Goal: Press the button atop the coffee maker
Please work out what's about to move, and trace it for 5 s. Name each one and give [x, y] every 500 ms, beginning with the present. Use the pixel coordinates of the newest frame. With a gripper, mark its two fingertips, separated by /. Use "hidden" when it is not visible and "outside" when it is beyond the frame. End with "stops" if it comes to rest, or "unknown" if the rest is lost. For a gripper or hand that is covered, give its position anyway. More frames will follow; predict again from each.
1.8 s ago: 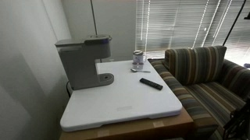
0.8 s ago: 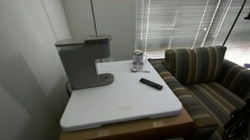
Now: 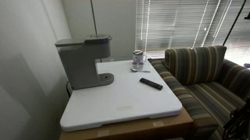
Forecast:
gripper: outside outside outside outside outside outside outside [112, 6]/[118, 9] [108, 15]/[112, 16] [108, 17]/[111, 18] [108, 18]/[108, 19]

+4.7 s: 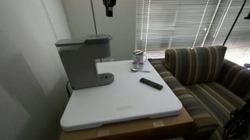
gripper: [109, 17]/[110, 18] [107, 19]/[107, 19] [108, 24]/[108, 24] [107, 26]/[107, 26] [104, 33]/[104, 33] [104, 31]/[104, 31] [109, 27]/[109, 27] [106, 29]/[106, 29] [106, 31]/[106, 31] [108, 30]/[108, 30] [111, 29]/[111, 29]

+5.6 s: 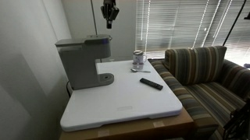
gripper: [109, 29]/[109, 29] [108, 30]/[108, 30] [100, 28]/[100, 28] [95, 23]/[95, 23] [97, 32]/[97, 32] [98, 36]/[98, 36] [102, 34]/[102, 34] [102, 34]/[102, 35] [101, 37]/[101, 37] [98, 35]/[98, 35] [98, 35]/[98, 35]

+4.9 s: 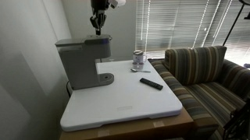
gray coffee maker: [83, 61] [83, 61] [83, 61] [83, 61] [84, 61] [84, 61] [84, 61] [86, 61] [90, 60] stops
gripper: [98, 35]/[98, 35] [100, 37]/[100, 37] [100, 37]/[100, 37] [101, 37]/[101, 37] [101, 37]/[101, 37] [101, 37]/[101, 37] [102, 37]/[102, 37] [102, 38]/[102, 38] [106, 38]/[106, 38] [105, 38]/[105, 38] [100, 34]/[100, 34]

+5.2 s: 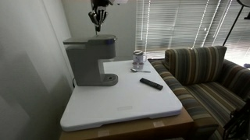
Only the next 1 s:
gripper: [98, 31]/[98, 31] [93, 18]/[93, 18] [91, 10]/[90, 10]

